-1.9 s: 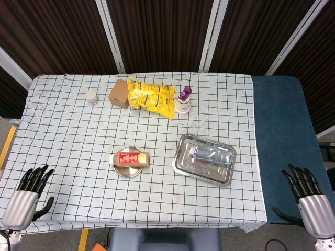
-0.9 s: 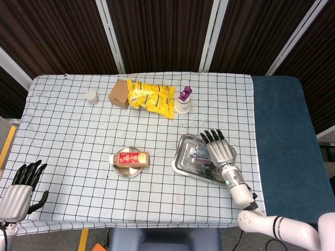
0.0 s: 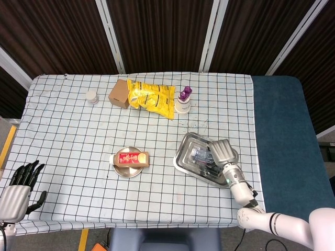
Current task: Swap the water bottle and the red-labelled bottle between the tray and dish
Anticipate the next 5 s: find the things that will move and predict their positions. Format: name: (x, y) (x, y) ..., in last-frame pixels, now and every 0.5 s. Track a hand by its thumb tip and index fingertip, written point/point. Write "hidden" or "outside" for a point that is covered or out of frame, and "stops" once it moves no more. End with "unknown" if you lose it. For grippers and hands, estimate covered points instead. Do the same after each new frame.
clear water bottle: (212, 157) (196, 143) (165, 127) (154, 135) (153, 139) stops
red-labelled juice bottle: (130, 159) (130, 159) (130, 159) (130, 159) (130, 159) (130, 159) (130, 159) (132, 159) (146, 164) (167, 186) (168, 190)
left robot hand: (45, 191)/(44, 164) (43, 190)/(42, 164) (35, 188)/(30, 161) (29, 189)/(25, 162) (48, 187)/(48, 160) (100, 180)/(107, 156) (126, 171)/(134, 149) (130, 167)/(136, 150) (143, 173)/(149, 155) (163, 195)/(172, 176) (163, 197)/(174, 175)
right robot hand: (207, 164)/(208, 145) (191, 151)/(192, 129) (161, 135)/(159, 114) (146, 143)/(138, 117) (149, 147)/(141, 118) (238, 174)/(243, 139) (273, 191)/(281, 155) (271, 191)/(278, 156) stops

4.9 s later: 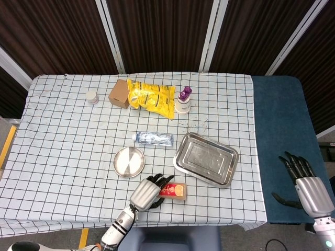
clear water bottle: (153, 139) (153, 139) (153, 139) (153, 139) (149, 139) (131, 148) (120, 159) (126, 161) (130, 157) stops
left robot hand: (163, 198)/(173, 176) (162, 185)/(173, 162) (158, 158)/(168, 136) (159, 146)/(166, 128) (159, 145)/(165, 130) (141, 153)/(145, 137) (130, 164)/(134, 147) (136, 167)/(141, 149) (140, 167)/(147, 147) (122, 166)/(130, 142) (83, 176)/(86, 151)
right robot hand: (272, 193)/(279, 156) (272, 192)/(280, 156) (271, 191)/(277, 155) (270, 189)/(275, 154) (268, 191)/(272, 156) (262, 197)/(264, 161) (259, 200)/(259, 164) (259, 199)/(260, 163) (260, 199)/(261, 163) (251, 203)/(251, 167) (217, 207)/(212, 173)

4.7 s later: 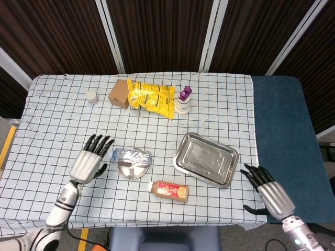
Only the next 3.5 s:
red-labelled juice bottle: (169, 190) (169, 190) (169, 190) (170, 190) (180, 175) (207, 158) (213, 156) (213, 156)
left robot hand: (106, 164)/(114, 140) (63, 186)/(63, 160) (53, 191)/(52, 165) (54, 191)/(52, 164) (55, 191)/(54, 164) (61, 190)/(62, 165) (59, 189)/(59, 163) (53, 189)/(51, 163)
right robot hand: (244, 206)/(241, 170) (194, 207)/(187, 175) (166, 203)/(160, 175) (165, 199)/(163, 176) (177, 184)/(176, 162) (202, 167)/(205, 145) (210, 169)/(209, 138) (257, 185)/(261, 147)

